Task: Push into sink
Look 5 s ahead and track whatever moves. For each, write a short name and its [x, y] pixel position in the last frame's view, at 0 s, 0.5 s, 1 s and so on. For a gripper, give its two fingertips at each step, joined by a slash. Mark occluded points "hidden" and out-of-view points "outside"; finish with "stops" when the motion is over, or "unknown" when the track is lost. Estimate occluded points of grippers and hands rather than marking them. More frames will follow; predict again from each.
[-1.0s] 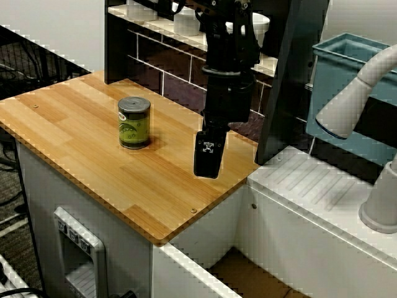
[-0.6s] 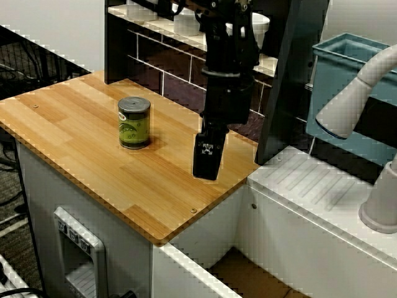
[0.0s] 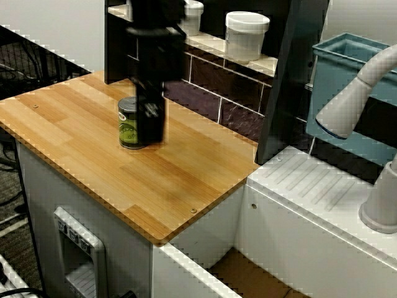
green labeled tin can: [134, 123] [134, 123] [134, 123] [134, 123] [134, 123] [136, 126] [138, 129] [161, 144] [199, 168] [223, 196] [243, 274]
black robot gripper: [151, 141]/[155, 122] [126, 113]/[110, 100] [108, 81]/[78, 75] [102, 95]/[78, 85] [105, 99]/[84, 88] [115, 109]/[99, 101] [125, 120]/[114, 115] [153, 136]/[144, 132] [193, 158]/[183, 153] [227, 178]/[216, 175] [249, 193]/[239, 189]

